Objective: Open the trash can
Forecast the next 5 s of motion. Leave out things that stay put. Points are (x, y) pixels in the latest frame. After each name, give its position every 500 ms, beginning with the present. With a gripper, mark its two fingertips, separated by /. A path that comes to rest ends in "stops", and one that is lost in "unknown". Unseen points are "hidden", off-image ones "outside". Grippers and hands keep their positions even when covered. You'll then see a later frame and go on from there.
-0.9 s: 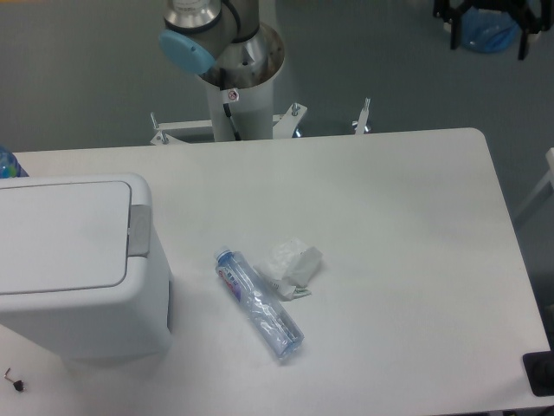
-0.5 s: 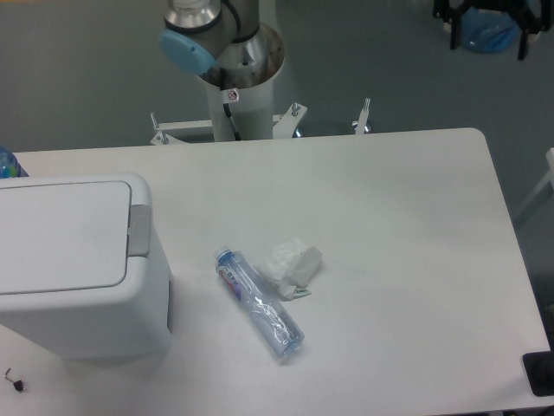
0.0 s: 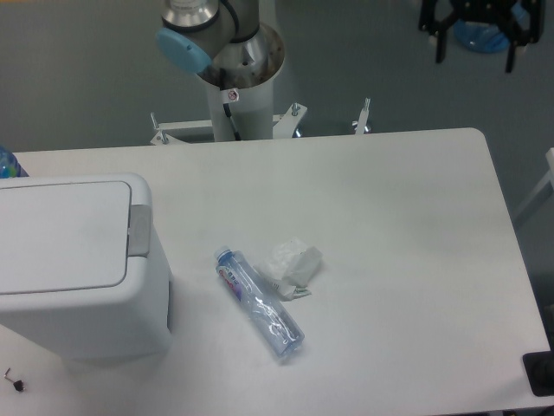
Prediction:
white trash can lid: (62, 236) (62, 236) (62, 236) (62, 236) (62, 236) (62, 236) (62, 236) (62, 236) (62, 236) (36, 228) (2, 220)
gripper: (513, 66)/(446, 59) (459, 113)/(392, 107) (370, 156)/(303, 152) (303, 190)/(235, 187) (257, 218)/(189, 210) (232, 235)/(166, 228) (222, 239)/(156, 232) (213, 241)/(146, 234) stops

